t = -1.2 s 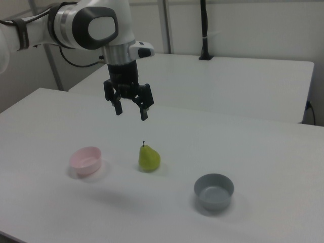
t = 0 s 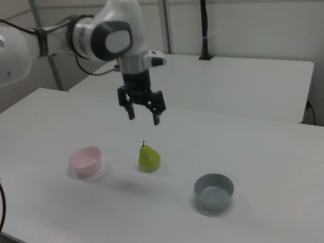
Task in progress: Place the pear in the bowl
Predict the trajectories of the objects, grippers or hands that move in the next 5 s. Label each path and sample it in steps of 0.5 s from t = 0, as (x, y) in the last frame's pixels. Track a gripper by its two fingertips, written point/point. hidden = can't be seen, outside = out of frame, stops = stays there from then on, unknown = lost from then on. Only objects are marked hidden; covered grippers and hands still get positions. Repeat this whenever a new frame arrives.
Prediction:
green pear: (149, 158) (149, 158) (149, 157) (148, 150) (148, 144) (130, 135) (88, 123) (82, 138) (81, 150) (85, 156) (85, 155)
gripper: (156, 124)/(133, 119) (165, 145)/(143, 143) (160, 153)/(139, 152) (163, 162)/(142, 162) (162, 161)/(143, 162) (151, 134)/(131, 135) (99, 126)/(80, 129) (90, 140)/(71, 143) (90, 150)/(70, 153) (92, 143)/(70, 146) (106, 117)/(85, 117)

